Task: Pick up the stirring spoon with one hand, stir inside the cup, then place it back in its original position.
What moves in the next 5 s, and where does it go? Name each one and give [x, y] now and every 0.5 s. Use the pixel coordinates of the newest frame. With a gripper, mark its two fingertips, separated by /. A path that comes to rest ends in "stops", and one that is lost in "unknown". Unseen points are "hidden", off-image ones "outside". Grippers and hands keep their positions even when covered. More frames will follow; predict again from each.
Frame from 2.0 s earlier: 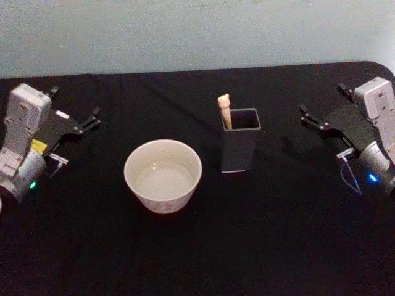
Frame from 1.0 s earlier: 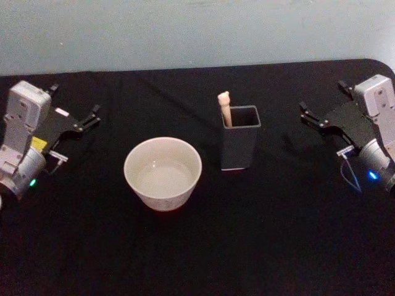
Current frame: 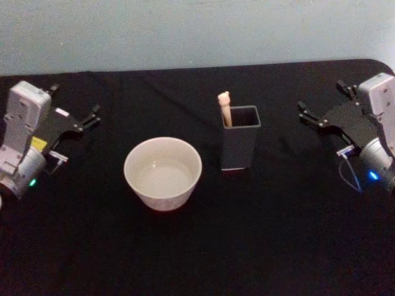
robot's right gripper: [302, 103]/[338, 83] [281, 93]/[318, 72] [246, 105]/[278, 81] [228, 114]/[256, 88] [217, 109]/[244, 85] [212, 107]/[239, 84] [209, 107]/[236, 85] [209, 110]/[235, 86] [207, 110]/[233, 85] [207, 113]/[233, 88] [209, 110]/[230, 90]

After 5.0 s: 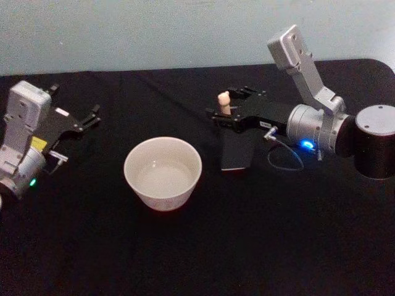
spoon with beige bear-shaped handle: [229, 126] [230, 125] [231, 124] [231, 119] [234, 102] [236, 82] [230, 75] [217, 75] [192, 81] stops
robot's right gripper: [209, 110]/[230, 90] [215, 105]/[225, 96] [218, 103]/[223, 98] [216, 96]/[221, 92] [224, 71]/[229, 66] [229, 46]/[235, 41] [223, 40]/[228, 34] [208, 42]/[214, 36] [177, 52]/[182, 46] [180, 51]/[185, 45] [180, 51]/[186, 45]

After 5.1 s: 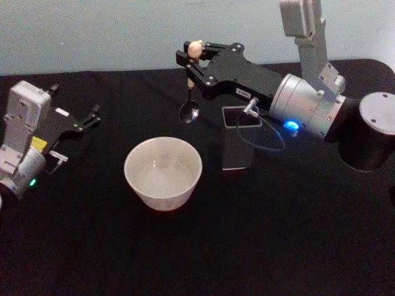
spoon with beige bear-shaped handle: [191, 82] [187, 97] [175, 114] [165, 132] [165, 143] [168, 146] [173, 146] [173, 152] [167, 154] [163, 147] [164, 142]
robot's right gripper: [180, 52]/[186, 46] [179, 66]/[184, 60] [163, 85]/[168, 79] [152, 104]/[157, 98] [153, 116]/[157, 110] [154, 118]/[159, 112] [162, 121]/[167, 115] [164, 126]/[168, 120] [149, 136]/[154, 130] [141, 127]/[146, 121] [153, 114]/[158, 109]

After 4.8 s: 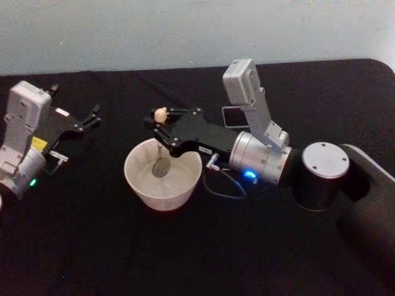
spoon with beige bear-shaped handle: [160, 143] [173, 141] [177, 152] [163, 162] [158, 152] [163, 143] [176, 141] [174, 158] [159, 167] [156, 157] [160, 144]
robot's right gripper: [148, 118]/[153, 112] [162, 116]/[167, 111] [166, 124]/[171, 118] [151, 135]/[156, 129] [140, 128]/[145, 122] [151, 115]/[156, 109] [165, 116]/[170, 110] [163, 133]/[167, 127] [146, 143]/[150, 137] [143, 133]/[148, 127] [157, 121]/[161, 115]

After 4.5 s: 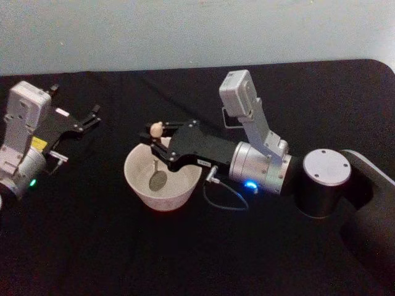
spoon with beige bear-shaped handle: [156, 157] [160, 144] [163, 132] [170, 117] [192, 97] [213, 76] [235, 75] [244, 83] [244, 97] [243, 114] [243, 123]
robot's right gripper: [143, 133]/[148, 127] [157, 121]/[161, 115] [159, 118]/[163, 112] [155, 88]/[160, 81] [168, 59]/[174, 52] [207, 38]/[213, 32] [231, 42]/[238, 36] [240, 50]/[246, 45] [239, 69]/[245, 64] [237, 88]/[243, 84] [238, 98]/[244, 94]

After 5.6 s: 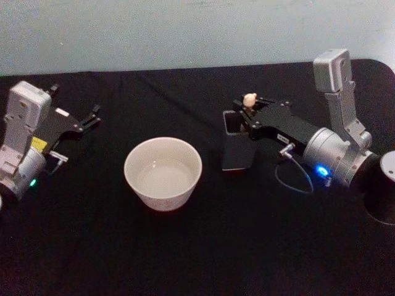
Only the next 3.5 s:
robot's right gripper: [238, 101]/[243, 97] [238, 100]/[243, 96] [231, 103]/[248, 92] [224, 108]/[254, 88] [230, 87]/[263, 67] [271, 72]/[309, 56] [268, 100]/[305, 86] [269, 99]/[306, 85]

